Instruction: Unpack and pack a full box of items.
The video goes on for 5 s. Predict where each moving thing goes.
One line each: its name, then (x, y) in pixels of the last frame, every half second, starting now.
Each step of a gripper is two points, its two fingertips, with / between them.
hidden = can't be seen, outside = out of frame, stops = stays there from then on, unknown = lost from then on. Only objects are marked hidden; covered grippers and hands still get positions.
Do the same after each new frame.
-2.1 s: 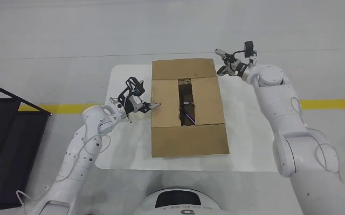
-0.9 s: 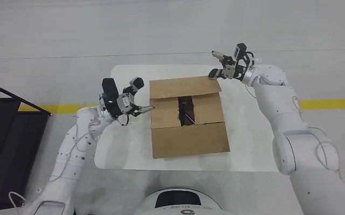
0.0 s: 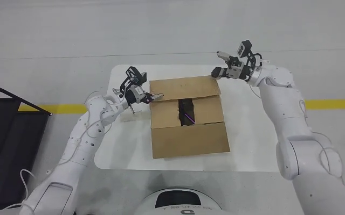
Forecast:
brown cardboard box: (188, 115) (188, 115) (188, 115) (188, 115) (188, 115) (186, 114) (182, 106) stops
robot's left gripper: (145, 74)/(163, 97) (146, 76)/(164, 99) (146, 76)/(164, 99) (146, 76)/(164, 99) (146, 76)/(164, 99) (146, 76)/(164, 99) (146, 76)/(164, 99) (128, 66)/(150, 87) (121, 76)/(144, 95) (124, 81)/(145, 101) (126, 82)/(146, 102)
robot's right gripper: (218, 52)/(212, 73) (215, 51)/(209, 71) (240, 65)/(232, 87) (230, 104)/(230, 120) (231, 114)/(231, 135) (218, 119)/(221, 141) (230, 91)/(218, 122) (228, 85)/(214, 112) (218, 79)/(207, 104) (209, 76)/(203, 100) (209, 75)/(204, 99)

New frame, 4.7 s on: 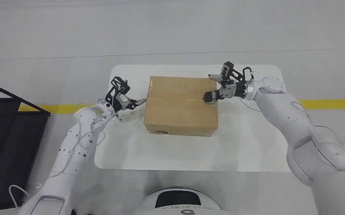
brown cardboard box: (182, 106) (185, 106) (190, 106) (196, 106) (202, 105) stops
clear packing tape strip: (135, 114) (138, 112) (142, 110) (147, 108) (153, 106) (153, 106) (153, 106) (153, 106) (153, 106) (154, 103) (155, 96)
robot's left gripper: (126, 81)/(146, 102) (131, 80)/(151, 101) (145, 78)/(161, 102) (149, 75)/(165, 99) (140, 83)/(158, 104) (137, 86)/(156, 106) (137, 87)/(156, 107) (136, 93)/(156, 109) (140, 94)/(160, 111) (147, 90)/(167, 108) (142, 84)/(164, 102)
robot's right gripper: (210, 75)/(204, 99) (209, 76)/(204, 100) (224, 70)/(215, 93) (239, 63)/(224, 85) (243, 71)/(227, 92) (237, 79)/(229, 99) stops

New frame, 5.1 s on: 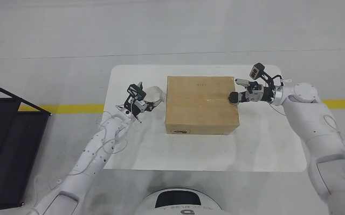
clear packing tape strip: (155, 94) (158, 92) (167, 88) (177, 83) (176, 82) (175, 80) (173, 87) (174, 94) stops
robot's left gripper: (140, 83)/(163, 101) (138, 73)/(163, 92) (151, 64)/(174, 88) (177, 50)/(197, 83) (138, 58)/(169, 80) (138, 74)/(165, 92) (152, 77)/(175, 98) (153, 80)/(175, 102) (140, 76)/(166, 97) (146, 81)/(168, 103) (145, 80)/(166, 103)

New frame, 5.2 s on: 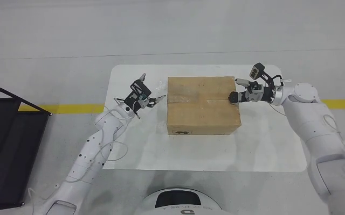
clear packing tape strip: (174, 94) (176, 95) (177, 96) (177, 96) (177, 96) (178, 97) (182, 98) (188, 97) (197, 97) (204, 97) (205, 97)
robot's left gripper: (143, 74)/(166, 98) (156, 76)/(175, 100) stops
robot's right gripper: (236, 80)/(229, 99) (234, 80)/(228, 99) (233, 79)/(227, 98) (228, 75)/(224, 92) (213, 74)/(224, 83) (194, 94)/(220, 81) (190, 100)/(216, 84) (201, 92)/(230, 84) (221, 90)/(251, 89) (234, 88)/(257, 92) (243, 88)/(256, 95)

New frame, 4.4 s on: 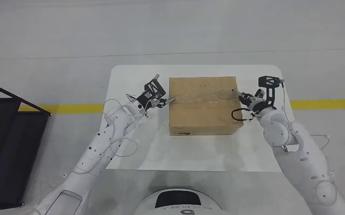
robot's right gripper: (231, 90)/(258, 92) (246, 87)/(258, 95) (240, 90)/(244, 92) (242, 89)/(242, 89) (243, 94)/(243, 94) (246, 94)/(246, 94) (249, 93)/(249, 93) (249, 94)/(249, 94) (247, 96)/(247, 96) (244, 97)/(245, 98) (240, 98)/(247, 101)

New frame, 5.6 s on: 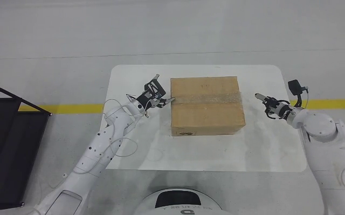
robot's right gripper: (255, 93)/(268, 106) (259, 76)/(263, 88) (241, 81)/(243, 93) (185, 93)/(197, 100) (175, 88)/(185, 98) (180, 87)/(187, 93) (181, 98)/(181, 98) (189, 98)/(190, 98) (206, 98)/(206, 98) (220, 94)/(220, 94) (233, 96)/(233, 96)

